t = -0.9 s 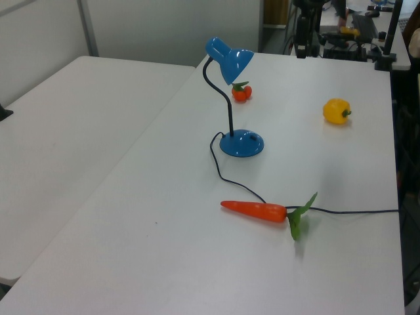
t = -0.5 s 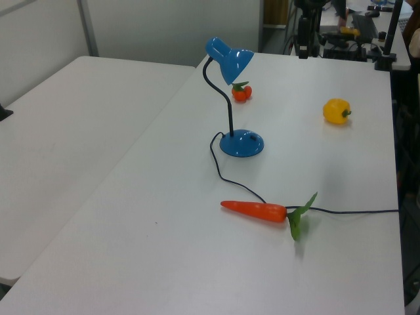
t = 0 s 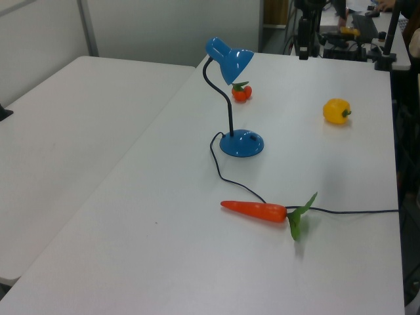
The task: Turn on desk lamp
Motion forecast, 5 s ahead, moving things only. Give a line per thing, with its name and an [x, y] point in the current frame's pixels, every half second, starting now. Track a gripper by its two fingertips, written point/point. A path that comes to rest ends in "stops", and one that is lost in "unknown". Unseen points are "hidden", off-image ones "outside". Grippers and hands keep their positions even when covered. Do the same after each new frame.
gripper: [311, 46]/[305, 59] [311, 47]/[305, 60] [309, 55]/[306, 62] [307, 60]/[307, 60] [308, 78]/[308, 78] [299, 105]/[299, 105] [285, 127]/[285, 127] [265, 137]/[265, 137] [256, 136]/[256, 136] [253, 135]/[253, 135] [252, 134]/[252, 134]

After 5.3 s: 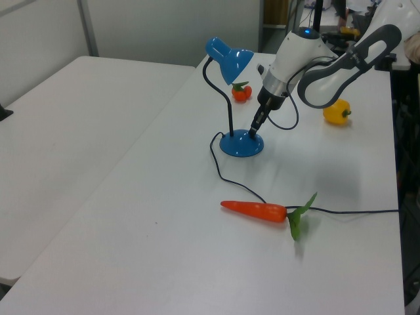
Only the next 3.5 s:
gripper: [252, 134]/[252, 134] [251, 134]/[251, 134] [250, 133]/[250, 133] [266, 130]/[265, 130] [291, 112]/[291, 112] [299, 72]/[299, 72] [301, 61]/[299, 65] [306, 45]/[298, 60]

